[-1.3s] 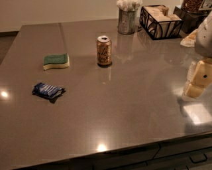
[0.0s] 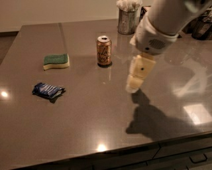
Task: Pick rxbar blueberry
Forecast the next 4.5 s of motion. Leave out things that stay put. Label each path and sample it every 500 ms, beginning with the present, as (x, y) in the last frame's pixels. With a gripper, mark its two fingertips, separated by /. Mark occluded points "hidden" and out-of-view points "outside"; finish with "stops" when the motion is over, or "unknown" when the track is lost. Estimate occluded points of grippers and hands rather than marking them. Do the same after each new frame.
blue rxbar blueberry bar: (48, 91) (48, 91) (48, 91) (48, 91) (48, 91) (48, 91) (47, 93) (46, 94) (52, 86) (58, 78)
robot gripper: (131, 91)/(133, 69) (100, 94)/(102, 71) (77, 99)/(79, 74) (65, 103)/(69, 77) (56, 106)/(60, 79) (49, 108)/(54, 82) (45, 104)/(49, 88) (44, 99)/(46, 92) (51, 91)/(53, 85) (57, 83)/(59, 77)

